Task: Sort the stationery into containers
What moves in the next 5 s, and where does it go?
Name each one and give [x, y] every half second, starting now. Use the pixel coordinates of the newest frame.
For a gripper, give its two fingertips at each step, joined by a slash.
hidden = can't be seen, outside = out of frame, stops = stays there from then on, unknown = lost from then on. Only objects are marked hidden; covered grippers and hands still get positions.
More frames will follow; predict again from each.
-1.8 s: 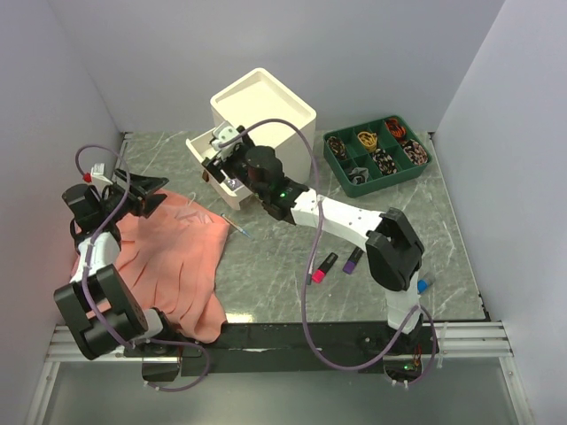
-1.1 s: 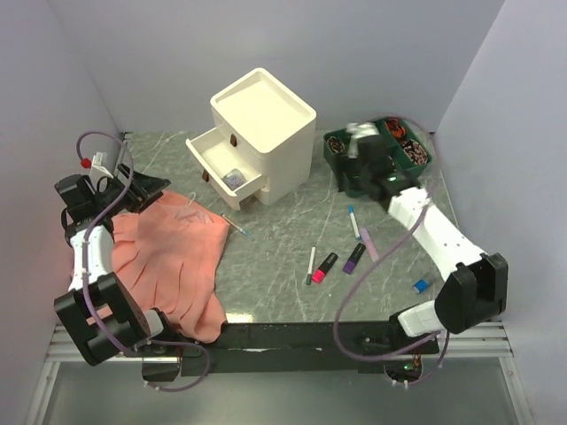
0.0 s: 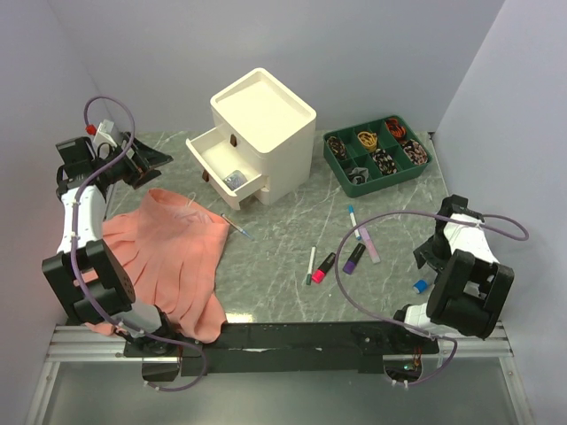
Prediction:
small grey stick with blue cap: [426, 283] [426, 283] [420, 261] [341, 197] [269, 166] hidden [226, 174] [226, 174] [228, 172] [243, 166] hidden
cream drawer with brown tab: [230, 166] [230, 166] [230, 166] [230, 166] [230, 166] [230, 166] [230, 166] [230, 166] [232, 164] [244, 158] [254, 152]
robot's left gripper: [160, 172]/[171, 157] [160, 171]/[170, 156] [159, 170]/[170, 154] [156, 180]/[169, 163] [159, 190]/[172, 173] [160, 193]/[172, 176] [168, 198]/[178, 180] [196, 181]/[196, 181] [211, 174]/[211, 174] [229, 169]/[229, 169] [238, 165]/[238, 165]
robot's right gripper: [422, 269]/[436, 283] [422, 275]/[433, 287] [419, 263]/[427, 271] [330, 182]/[340, 183] [253, 156]/[262, 152] [214, 160]/[223, 155] [211, 160]/[226, 150] [230, 109]/[230, 109] [248, 112]/[248, 112] [243, 124]/[243, 124] [243, 125]/[243, 125]

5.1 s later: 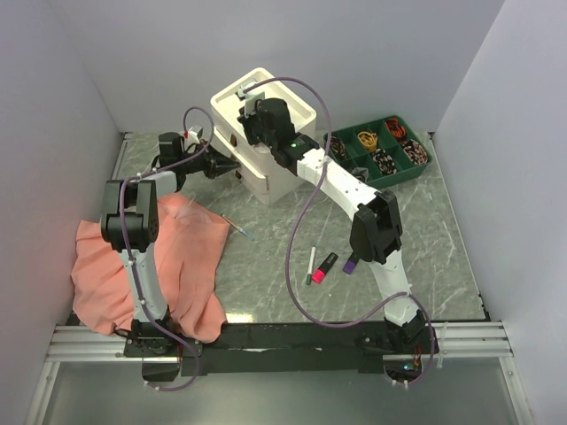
cream drawer with brown tab: [260, 131] [260, 131] [260, 131] [260, 131] [260, 131] [260, 131] [260, 131] [251, 136] [227, 148] [225, 149] [222, 151]
robot's left gripper: [240, 164]/[240, 164] [238, 169]/[240, 160] [223, 155]/[224, 143] [227, 150]/[226, 142] [228, 146]/[227, 139] [233, 148]/[232, 141] [232, 142]/[232, 139] [223, 143]/[223, 143] [194, 158]/[194, 158] [189, 168]/[187, 157] [174, 176]/[173, 160]
robot's right gripper: [243, 125]/[243, 125] [243, 125]/[243, 125] [241, 126]/[247, 122] [241, 126]/[247, 122] [241, 126]/[247, 122] [241, 126]/[247, 123] [241, 126]/[247, 123] [241, 126]/[247, 123] [241, 125]/[246, 122] [245, 136]/[258, 129] [245, 216]/[255, 203]

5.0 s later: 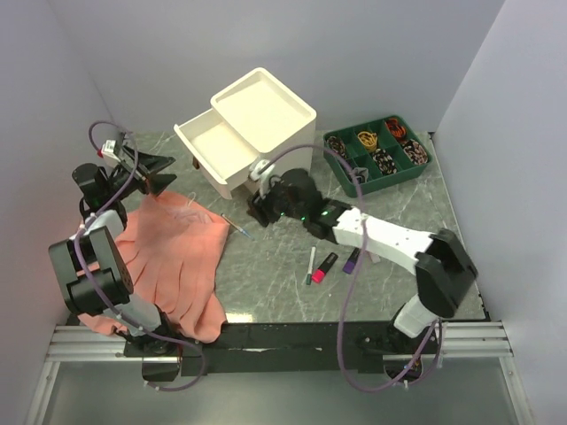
robot's left gripper: [175, 175]/[173, 159] [140, 189]/[143, 173] [126, 192]/[127, 175] [123, 188]/[124, 172] [123, 189]/[125, 172] [124, 190]/[125, 173] [127, 193]/[127, 176] stops
robot's right gripper: [247, 212]/[256, 199] [237, 236]/[243, 227] [240, 238]/[244, 232] [241, 241]/[244, 236] [244, 242]/[244, 241] [242, 234]/[245, 230] [245, 239]/[246, 237] [245, 241]/[245, 241] [258, 235]/[263, 229] [253, 232]/[258, 226] [249, 234]/[254, 229]

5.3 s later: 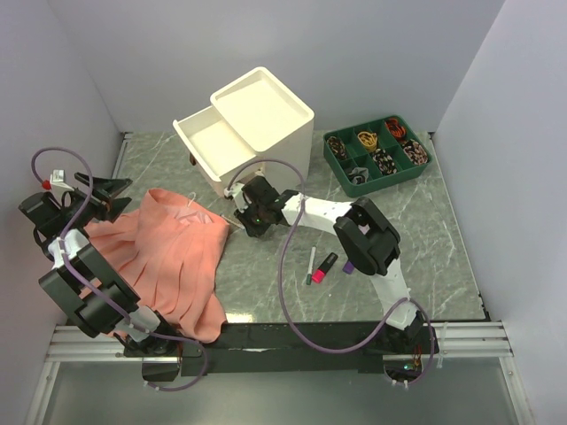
thin clear pen with blue tip: [237, 225] [248, 227] [233, 189] [204, 136] [212, 146] [218, 157] stops
white marker with green cap: [311, 266] [311, 266] [311, 266] [311, 266] [311, 266] [311, 266] [311, 266] [311, 266] [301, 253] [285, 227] [275, 216]
robot's left gripper: [129, 198]/[130, 180] [129, 198]/[129, 180] [124, 199]/[128, 181] [119, 196]/[130, 179] [115, 196]/[129, 179] [132, 182]/[151, 184] [144, 186]/[164, 192] [142, 185]/[163, 189] [138, 181]/[160, 183] [139, 179]/[159, 180] [140, 183]/[160, 184]
robot's right gripper: [250, 234]/[251, 232] [262, 240]/[262, 240] [268, 225]/[268, 225] [216, 143]/[216, 143] [219, 155]/[229, 149] [281, 202]/[288, 185] [328, 272]/[322, 259] [326, 272]/[319, 260] [320, 256]/[320, 256] [289, 221]/[286, 213] [302, 250]/[297, 242]

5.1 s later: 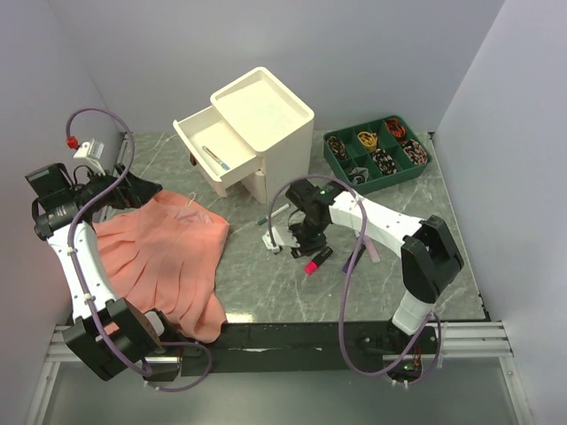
black highlighter with pink cap: [318, 260] [318, 260] [318, 260] [310, 246] [268, 186] [232, 162] [216, 165] stops
robot's right gripper: [308, 256]/[304, 247] [320, 264]/[315, 256] [321, 269]/[315, 258] [319, 267]/[317, 262] [263, 184]/[263, 177] [218, 157]/[221, 151] [219, 156]/[227, 144] [312, 182]/[317, 169] [352, 259]/[345, 247] [358, 264]/[350, 253] [356, 264]/[352, 258]

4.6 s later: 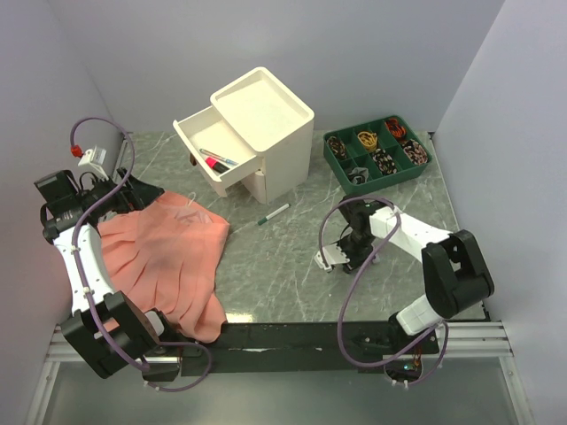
black highlighter with purple cap: [353, 259] [337, 239] [287, 181] [229, 157] [216, 151] hidden [237, 151] stops
pale pink highlighter: [369, 245] [374, 244] [374, 244] [374, 244] [374, 244] [374, 244] [374, 244] [374, 244] [376, 244] [375, 233] [350, 181]
robot's right gripper: [358, 264]/[350, 254] [356, 264]/[351, 258] [287, 184]/[287, 175] [221, 160]/[225, 153] [210, 149]/[215, 143] [212, 151]/[222, 140] [332, 186]/[343, 175] [370, 231]/[378, 221] [365, 243]/[372, 234] [367, 239]/[367, 239] [316, 162]/[319, 158]

